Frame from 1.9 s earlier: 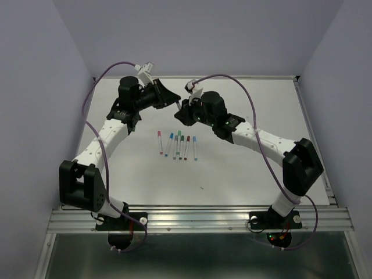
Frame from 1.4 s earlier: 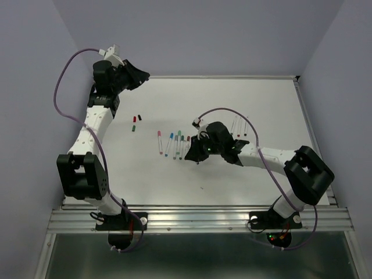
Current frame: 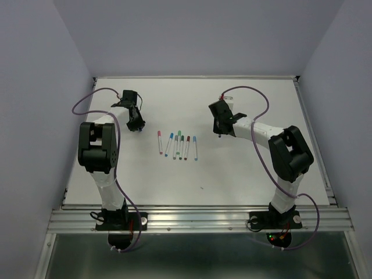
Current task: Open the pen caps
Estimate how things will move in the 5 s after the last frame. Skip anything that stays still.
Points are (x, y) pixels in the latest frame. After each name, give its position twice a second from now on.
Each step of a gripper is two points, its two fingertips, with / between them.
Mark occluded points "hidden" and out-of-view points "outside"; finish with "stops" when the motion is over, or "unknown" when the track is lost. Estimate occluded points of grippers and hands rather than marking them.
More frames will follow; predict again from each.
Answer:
white pen with light blue end: (195, 148) (195, 148) (195, 148) (195, 148) (195, 148) (195, 148) (199, 147) (202, 146) (198, 136) (192, 121) (187, 124)
light blue pen cap: (194, 139) (194, 139) (194, 139) (194, 139) (194, 139) (194, 139) hidden hidden hidden (192, 109) (185, 113)
robot's left gripper: (138, 129)/(142, 127) (136, 130)/(145, 126) (135, 115)/(150, 109) (136, 114)/(151, 108) (138, 115)/(154, 109) (139, 116)/(154, 109) (139, 115)/(155, 109) (141, 115)/(157, 109) (168, 111)/(181, 109) (181, 108)/(191, 107) (187, 108)/(193, 108)
robot's right gripper: (219, 129)/(221, 129) (221, 130)/(223, 130) (223, 127)/(227, 127) (222, 125)/(231, 126) (201, 126)/(219, 124) (193, 144)/(210, 140) (195, 150)/(206, 147) (200, 147)/(201, 147) (194, 128)/(195, 128) (190, 123)/(191, 123) (186, 126)/(187, 125)

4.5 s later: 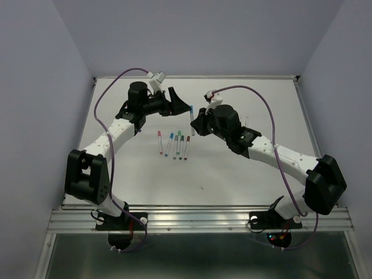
white pen with light blue end: (192, 121) (187, 124) (189, 121) (189, 120) (190, 130) (198, 153) (224, 131) (243, 130) (252, 130) stops
light blue pen cap: (192, 109) (185, 113) (186, 109) (187, 106) (187, 106) hidden hidden (139, 124) stops
robot's left gripper: (181, 108)/(191, 107) (187, 108)/(193, 108) (190, 108)/(190, 108) (191, 108)/(191, 108) (187, 105)/(188, 105) (156, 74)/(157, 74) (141, 118)/(142, 117) (136, 126)/(143, 123) (135, 115)/(151, 109) (137, 109)/(154, 103) (138, 111)/(154, 106)
robot's right gripper: (190, 123)/(191, 123) (186, 126)/(187, 125) (189, 121)/(190, 120) (186, 119)/(191, 118) (187, 118)/(187, 118) (189, 152)/(190, 151) (225, 128)/(225, 129) (248, 125)/(248, 125) (257, 127)/(257, 127) (250, 125)/(264, 131) (208, 122)/(227, 123)

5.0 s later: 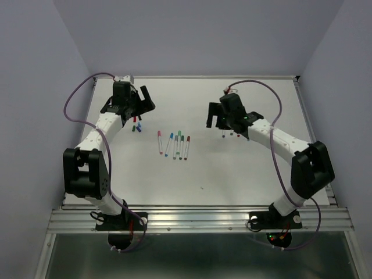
white pen with brown end: (187, 148) (187, 148) (187, 148) (190, 148) (192, 148) (192, 147) (189, 140) (185, 128) (183, 125) stops
brown pen cap: (188, 138) (188, 138) hidden hidden hidden hidden (184, 129) (181, 116) (178, 115) hidden hidden
robot's left gripper: (138, 111)/(154, 106) (138, 114)/(154, 108) (138, 113)/(154, 108) (137, 113)/(153, 108) (136, 113)/(152, 108) (137, 114)/(153, 109) (155, 109)/(168, 108) (173, 108)/(184, 111) (177, 108)/(185, 109) (182, 109)/(184, 109) (181, 110)/(182, 110)
robot's right gripper: (208, 122)/(226, 124) (187, 142)/(205, 141) (184, 145)/(202, 144) (187, 147)/(195, 147) (189, 149)/(195, 149) (191, 149)/(193, 149) (186, 135)/(187, 134) (182, 125)/(184, 125) (179, 123)/(180, 122) (180, 120)/(181, 120) (178, 123)/(179, 122)

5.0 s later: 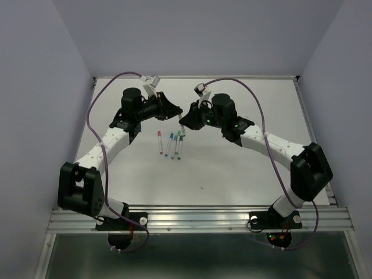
white pen with brown end: (181, 123) (182, 131) (188, 157) (214, 138) (225, 133) (228, 131) (229, 128) stops
brown pen cap: hidden hidden hidden hidden (146, 124) (150, 122) (155, 120) stops
robot's left gripper: (181, 110)/(182, 110) (179, 111)/(180, 111) (152, 84)/(153, 83) (142, 112)/(144, 111) (139, 122)/(143, 121) (138, 124)/(146, 121) (135, 110)/(150, 104) (135, 111)/(151, 105) stops
robot's right gripper: (178, 123)/(179, 122) (179, 133)/(180, 133) (183, 161)/(184, 160) (215, 133)/(217, 133) (225, 131)/(226, 131) (229, 127)/(231, 127) (229, 119)/(231, 119) (229, 122)/(233, 123) (216, 120)/(234, 121) (184, 149)/(201, 145) (180, 146)/(198, 142)

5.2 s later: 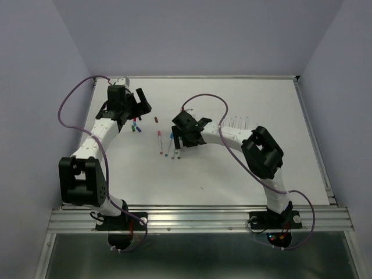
white pen with dark green end: (180, 147) (183, 147) (186, 146) (190, 147) (188, 137) (181, 123) (177, 121) (175, 123) (172, 149) (182, 151) (205, 137)
dark green pen cap: (180, 138) hidden hidden hidden hidden (176, 112) (173, 110) hidden hidden hidden hidden
robot's left gripper: (134, 113)/(150, 107) (134, 113)/(151, 107) (134, 113)/(151, 107) (134, 113)/(150, 107) (151, 109)/(164, 107) (169, 105)/(180, 106) (174, 107)/(179, 107) (176, 107)/(178, 107) (172, 103)/(174, 102) (152, 79)/(154, 79) (142, 113)/(144, 112)
robot's right gripper: (180, 146)/(198, 143) (181, 147)/(198, 144) (185, 147)/(195, 145) (189, 147)/(190, 147) (188, 135)/(189, 135) (177, 123)/(178, 123) (174, 120)/(175, 119) (173, 122)/(173, 122) (171, 141)/(171, 140) (174, 161)/(175, 160) (204, 136)/(205, 136)

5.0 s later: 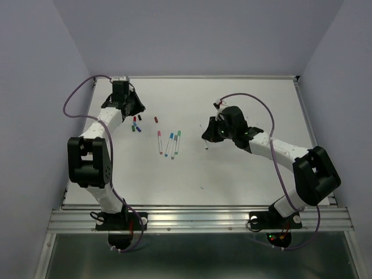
white pen with dark green end: (204, 137) (213, 135) (218, 134) (231, 127) (231, 124) (227, 126) stops
white pen with light green cap: (178, 142) (178, 142) (178, 142) (178, 142) (178, 142) (178, 142) (178, 142) (178, 142) (178, 142) (179, 142) (186, 143)
robot's left gripper: (142, 109)/(144, 108) (139, 122)/(143, 120) (137, 123)/(145, 119) (134, 110)/(150, 103) (135, 111)/(150, 104) (135, 111)/(150, 104) (134, 110)/(150, 104) (134, 113)/(150, 107) stops
robot's right gripper: (202, 136)/(202, 136) (211, 134)/(212, 134) (216, 134)/(217, 134) (231, 125)/(232, 126) (229, 122)/(230, 122) (226, 121)/(231, 122) (201, 124)/(219, 123) (178, 136)/(196, 133) (178, 141)/(195, 137) (178, 144)/(194, 141) (185, 147)/(187, 146)

